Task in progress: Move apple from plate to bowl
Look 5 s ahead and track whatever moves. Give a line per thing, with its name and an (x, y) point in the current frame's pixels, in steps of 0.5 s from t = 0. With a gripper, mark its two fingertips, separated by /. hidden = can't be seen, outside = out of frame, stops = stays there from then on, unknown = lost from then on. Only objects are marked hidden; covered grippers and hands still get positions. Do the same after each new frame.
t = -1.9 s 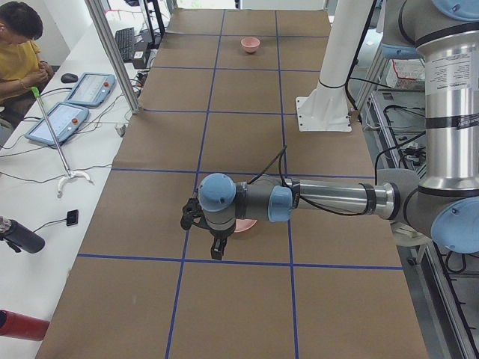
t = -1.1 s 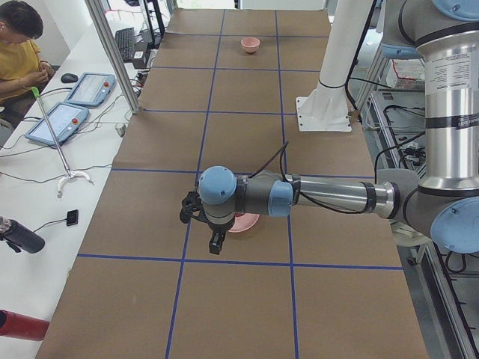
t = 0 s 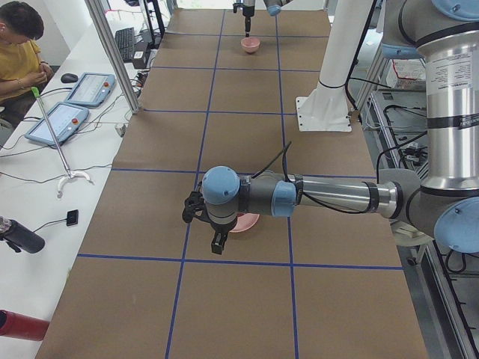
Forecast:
pink bowl: (251, 45) (252, 45) (248, 45) (240, 55) (234, 79) (234, 96) (236, 104) stops
robot's left gripper: (221, 248)/(229, 222) (222, 250)/(231, 224) (224, 251)/(233, 225) (224, 251)/(233, 225) (225, 252)/(233, 226) (226, 253)/(234, 226) (226, 253)/(234, 227) (226, 252)/(234, 226) (216, 245)/(226, 220) (205, 233)/(217, 209) (209, 220)/(222, 199)
robot's right gripper: (247, 40)/(247, 35) (253, 42)/(252, 40) (249, 43)/(249, 42) (237, 47)/(237, 47) (234, 74)/(234, 74) (237, 93)/(237, 93) (240, 100)/(240, 100) (239, 100)/(240, 98) (220, 79)/(225, 74) (209, 46)/(211, 41) (222, 24)/(221, 18)

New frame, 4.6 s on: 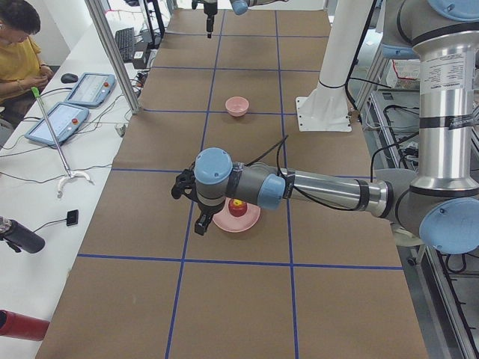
red apple: (238, 206) (238, 206) (238, 206) (238, 206) (238, 206) (238, 206) (239, 198) (239, 183) (239, 149) (239, 112) (239, 98)
robot's left gripper: (204, 231)/(217, 207) (210, 220)/(222, 199) (217, 215)/(227, 195) (229, 211)/(237, 193) (233, 214)/(240, 196) (232, 217)/(240, 200) (232, 216)/(238, 201) (234, 195)/(241, 180) (233, 151)/(235, 137) (239, 114)/(239, 103) (237, 106)/(236, 96)
robot's right gripper: (209, 42)/(211, 37) (225, 22)/(223, 16) (237, 14)/(234, 8) stops

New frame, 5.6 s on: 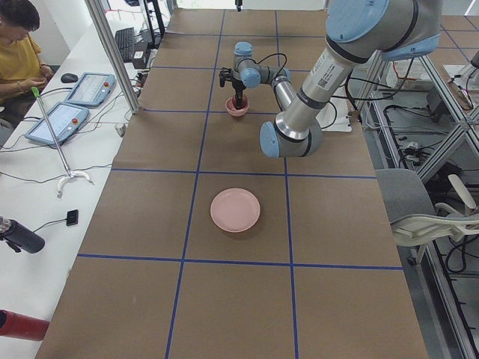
robot's left gripper: (238, 110)/(238, 100) (238, 110)/(238, 99) (238, 108)/(238, 96) (237, 112)/(240, 100) (228, 148)/(237, 135) (221, 204)/(235, 186) (231, 250)/(243, 226) (240, 257)/(247, 231) (235, 258)/(239, 230) (230, 250)/(236, 223) (231, 253)/(237, 226)

